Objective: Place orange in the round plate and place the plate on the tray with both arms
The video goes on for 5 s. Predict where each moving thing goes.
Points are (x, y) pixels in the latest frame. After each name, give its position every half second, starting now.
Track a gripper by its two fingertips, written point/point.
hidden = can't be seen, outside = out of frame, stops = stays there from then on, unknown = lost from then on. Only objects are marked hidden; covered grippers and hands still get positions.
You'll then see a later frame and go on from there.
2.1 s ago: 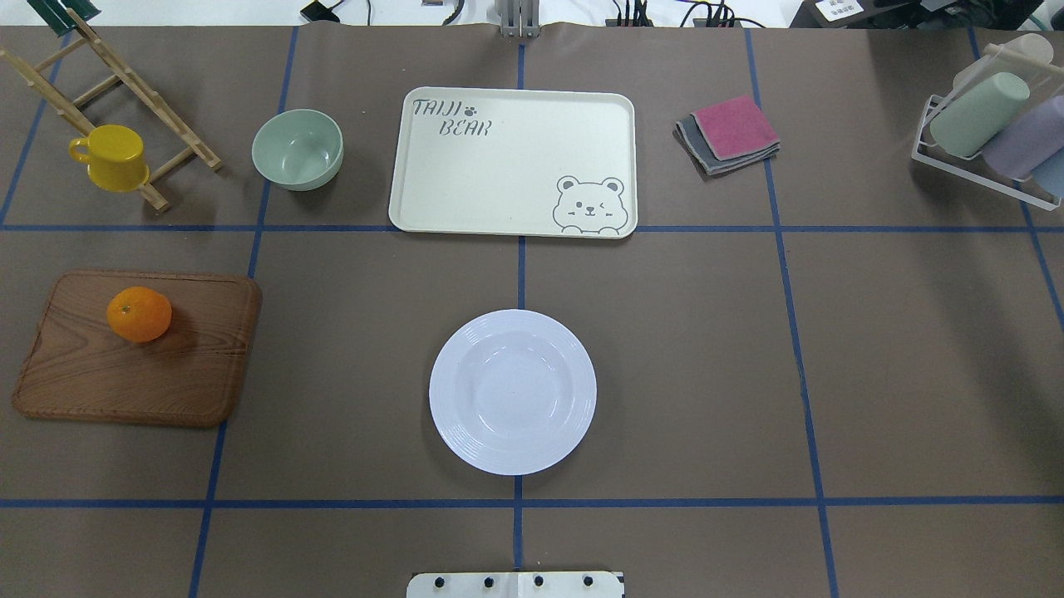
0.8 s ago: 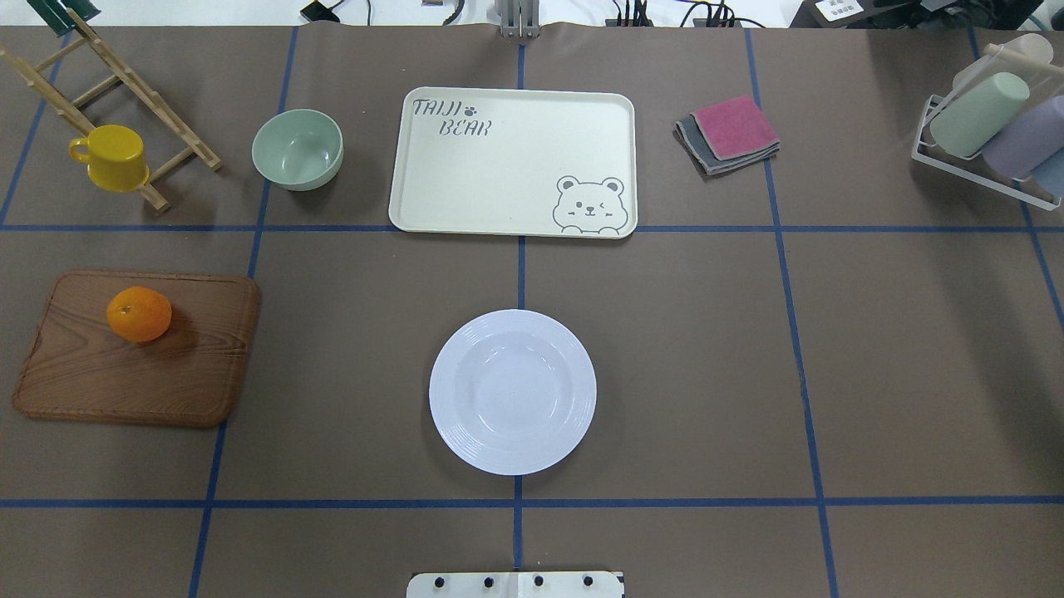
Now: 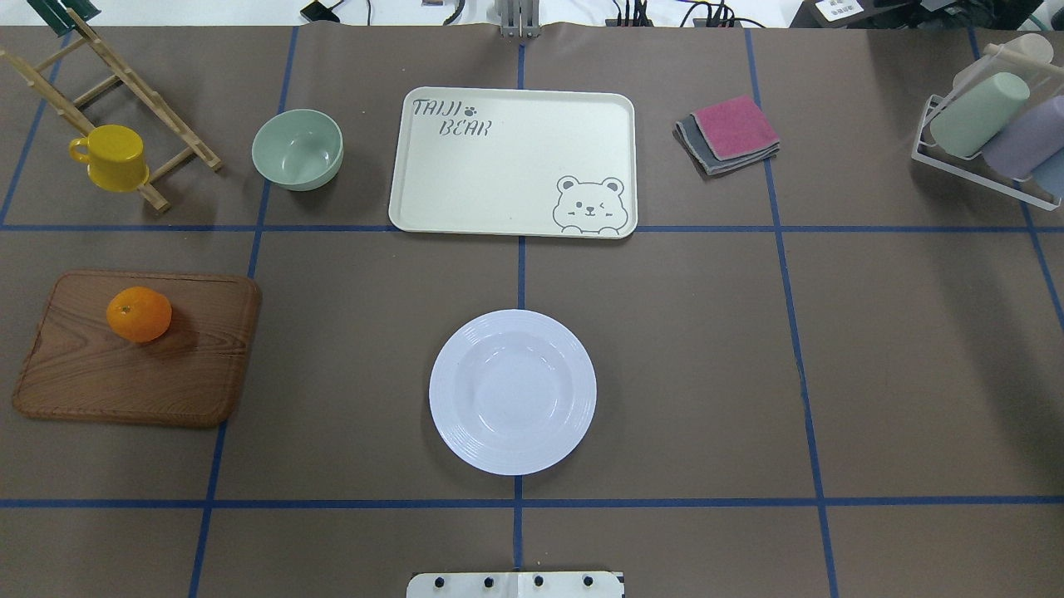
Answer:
orange: (140, 314) (140, 314) (140, 314) (140, 314) (140, 314) (140, 314) (140, 314) (140, 314) (143, 314) (236, 283) (401, 330)
robot's left gripper: outside outside outside/(4, 249) (94, 281)/(145, 317) (110, 292)/(158, 327) (111, 295)/(157, 328) (108, 298)/(155, 330) (108, 300)/(155, 331) (122, 297)/(167, 325) (211, 275)/(251, 295) (384, 307)/(434, 321)

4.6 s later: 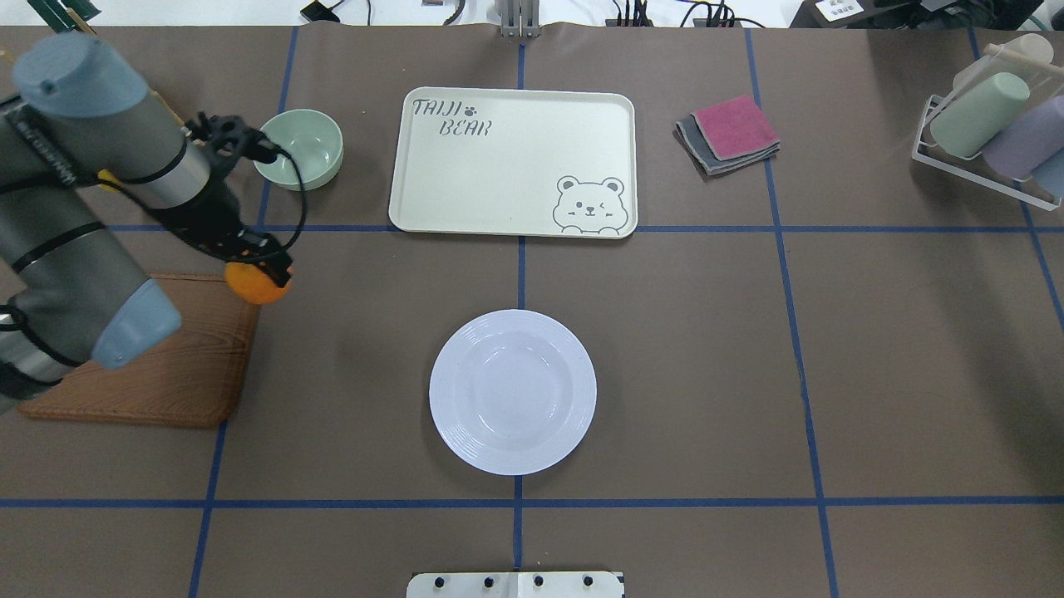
orange: (258, 276) (427, 340) (470, 363) (507, 384) stops
robot's left gripper: (237, 268)/(278, 286) (406, 321)/(457, 336) (480, 360)/(529, 377) (483, 370)/(530, 388) (480, 373)/(527, 391) (475, 354)/(533, 377) (399, 318)/(457, 340) (289, 263)/(340, 290) (194, 221)/(241, 253) (183, 214)/(229, 246) (188, 211)/(234, 243)
robot's right gripper: outside outside outside outside outside outside (966, 234)/(999, 197) (793, 288)/(836, 264) (623, 333)/(675, 332) (570, 365)/(611, 389) (571, 372)/(606, 401)

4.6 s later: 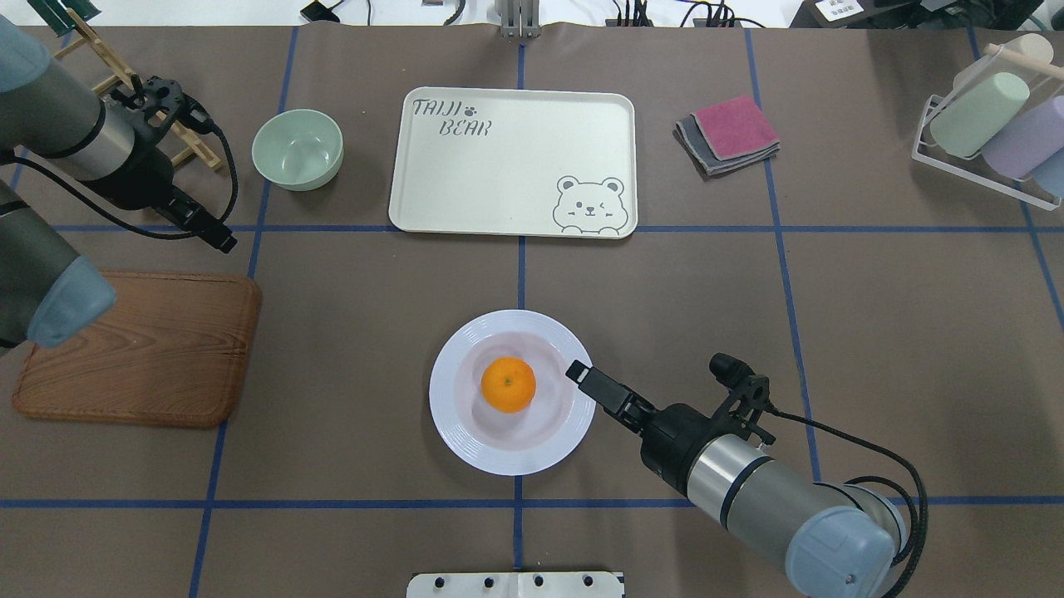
orange: (507, 384) (508, 383) (509, 382) (505, 387) (502, 392) (493, 387) (479, 375) (466, 365) (460, 337) (467, 251) (495, 156)
white round plate: (512, 392) (511, 391) (510, 391) (507, 395) (504, 399) (496, 398) (486, 394) (481, 386) (479, 357) (484, 272) (506, 175)
robot's right gripper: (570, 366)/(608, 392) (570, 374)/(605, 403) (555, 383)/(591, 411) (556, 370)/(590, 400) (556, 367)/(590, 397) (547, 376)/(578, 402) (545, 384)/(557, 394) (545, 381)/(549, 385) (547, 348)/(548, 349) (558, 290)/(558, 292) (566, 191)/(566, 193)

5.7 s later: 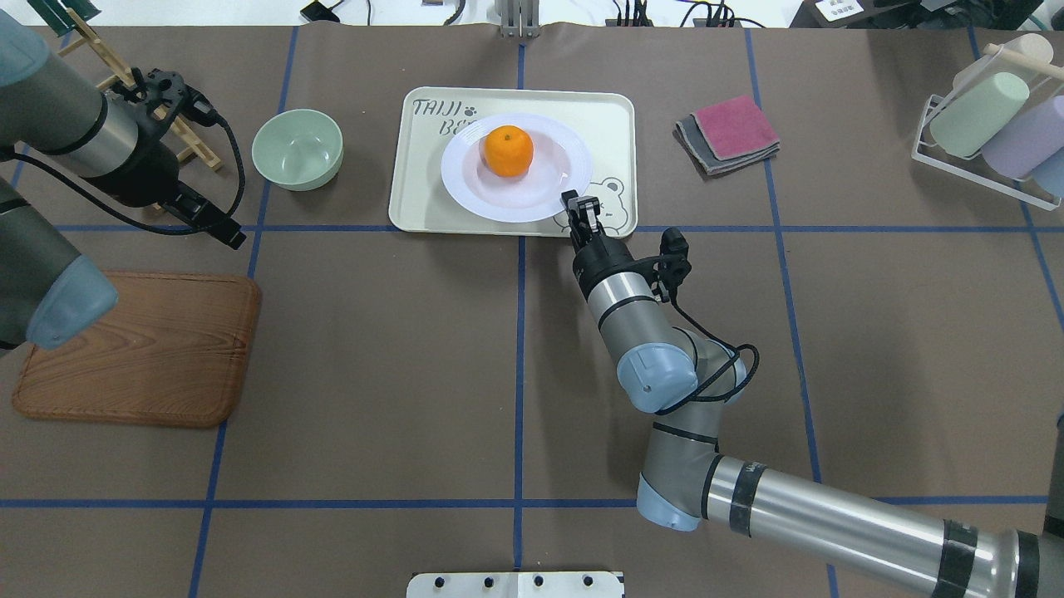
robot's left gripper: (190, 211)/(238, 242) (190, 211)/(238, 242) (191, 212)/(238, 242) (191, 212)/(239, 242) (191, 212)/(239, 242) (188, 206)/(236, 238) (121, 173)/(168, 211) outside/(3, 199) outside outside outside
robot's right gripper: (567, 191)/(567, 193) (564, 207)/(565, 210) (562, 200)/(566, 228) (561, 245)/(580, 275) (589, 271)/(633, 280) (712, 232)/(761, 214) (890, 211)/(936, 173) (1034, 231)/outside outside outside outside

